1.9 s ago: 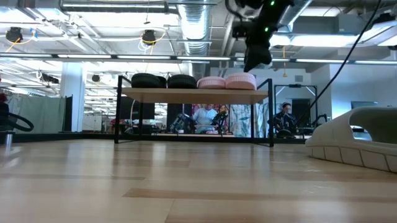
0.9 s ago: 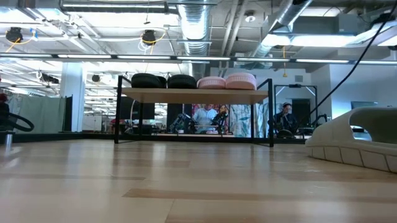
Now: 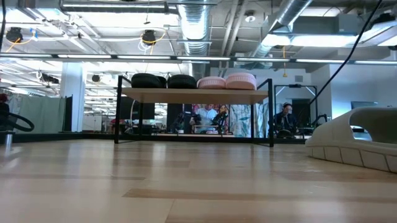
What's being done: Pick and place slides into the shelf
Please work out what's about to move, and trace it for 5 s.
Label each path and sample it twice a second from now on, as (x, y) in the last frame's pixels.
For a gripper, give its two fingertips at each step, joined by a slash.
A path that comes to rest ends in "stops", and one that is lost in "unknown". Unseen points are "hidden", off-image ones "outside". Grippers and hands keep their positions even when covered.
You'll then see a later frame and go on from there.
beige slide sandal: hidden hidden hidden hidden hidden hidden hidden (383, 108) (368, 86) (347, 62) (309, 57)
beige slide sandal: (363, 140) (363, 140) (363, 140) (363, 140) (363, 140) (363, 140) (365, 141) (354, 143) (345, 144) (338, 146) (338, 146)
robot's left gripper: outside (198, 8)/(194, 7) (200, 10)/(196, 7) (201, 14)/(198, 12) (200, 17)/(196, 16) (197, 29)/(192, 28) (197, 29)/(192, 28) (196, 30)/(193, 30) (196, 29)/(192, 29) (191, 27)/(187, 28) (185, 24)/(183, 26)
robot's right gripper: outside outside outside outside outside outside outside outside (393, 82)/(393, 81) (344, 39)/(344, 39) (278, 57)/(278, 57)

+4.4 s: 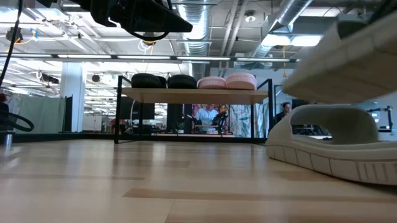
beige slide sandal: (354, 65) (319, 51) (267, 80) (237, 95) (228, 113) (227, 123) (226, 127) (226, 130) (225, 134) stops
robot's left gripper: (191, 28)/(188, 29) (187, 24)/(184, 25) (170, 27)/(168, 33) (150, 15)/(150, 23) (140, 13)/(139, 22) stops
robot's right gripper: (358, 50)/(358, 50) (288, 53)/(288, 53) (256, 75)/(256, 75) (230, 91)/(230, 91) (228, 109)/(228, 109) (226, 117)/(226, 117) (225, 119)/(226, 116) (223, 123)/(224, 121) (223, 124)/(223, 121) (222, 127)/(224, 119) (223, 129)/(224, 119)

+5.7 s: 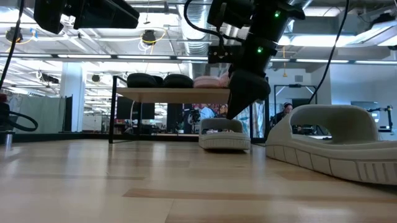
beige slide sandal: (338, 146) (338, 146) (338, 146) (338, 146) (338, 146) (338, 146) (338, 146) (338, 146) (338, 146) (337, 144) (334, 133)
robot's left gripper: (139, 16)/(139, 24) (139, 16)/(139, 24) (139, 16)/(139, 24) (146, 23)/(144, 29) (184, 13)/(179, 12) (213, 20)/(205, 19) (291, 69)/(291, 78) (316, 85)/(323, 99) (315, 90)/(323, 103) (309, 108)/(317, 124) (303, 108)/(304, 109)
robot's right gripper: (227, 118)/(228, 110) (232, 118)/(230, 108) (241, 101)/(237, 93) (271, 17)/(266, 13) outside outside outside (380, 2)/(372, 2) stops

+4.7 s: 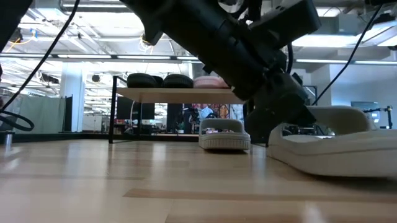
beige slide sandal: (336, 143) (331, 122) (313, 92) (255, 90) (204, 73) (168, 75) (166, 95) (171, 111) (174, 118) (180, 131) (184, 131)
robot's left gripper: (304, 107)/(310, 120) (299, 105)/(299, 105) (287, 69)/(287, 69) (245, 72)/(245, 72) (202, 59)/(202, 59) (162, 60)/(162, 60) (166, 87)/(166, 87) (173, 101)/(173, 101) (176, 107)/(176, 107) (182, 126)/(182, 126) (182, 122)/(182, 123)
robot's right gripper: (376, 0)/(369, 1) (378, 0)/(370, 1) (379, 0)/(371, 2) outside/(371, 0) outside/(370, 1) outside/(359, 2) (350, 16)/(347, 15) (350, 22)/(347, 19) stops

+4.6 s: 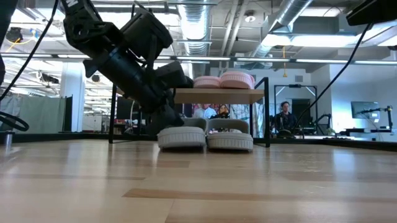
robot's left gripper: (182, 125)/(182, 126) (182, 122)/(182, 123) (181, 122)/(181, 124) (178, 118)/(179, 127) (181, 97)/(181, 103) (180, 98)/(178, 104) (181, 99)/(178, 104) (185, 120)/(182, 128) (190, 120)/(188, 128) (193, 120)/(193, 130) (192, 126)/(192, 128)
robot's right gripper: (351, 22)/(348, 20) (351, 22)/(348, 20) (351, 22)/(348, 20) (352, 22)/(348, 20) (333, 32)/(332, 30) (285, 75)/(284, 71) (238, 100)/(237, 96) (228, 130)/(228, 125) (221, 128)/(222, 124) (222, 126)/(222, 123) (223, 125)/(223, 124)

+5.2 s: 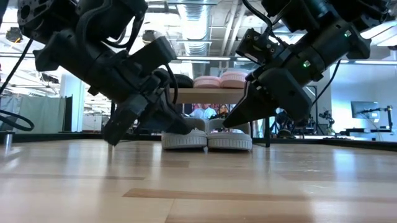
robot's left gripper: (190, 129)/(190, 130) (182, 140)/(182, 140) (179, 144)/(179, 144) (179, 145)/(179, 145) (181, 144)/(181, 144) (182, 142)/(182, 142) (183, 140)/(183, 140) (184, 139)/(184, 139) (184, 139)/(184, 139) (181, 140)/(181, 140) (179, 139)/(179, 139)
robot's right gripper: (223, 125)/(223, 125) (226, 138)/(226, 138) (223, 153)/(223, 153) (228, 146)/(228, 146) (226, 143)/(226, 143) (227, 142)/(227, 142) (225, 140)/(225, 140) stops

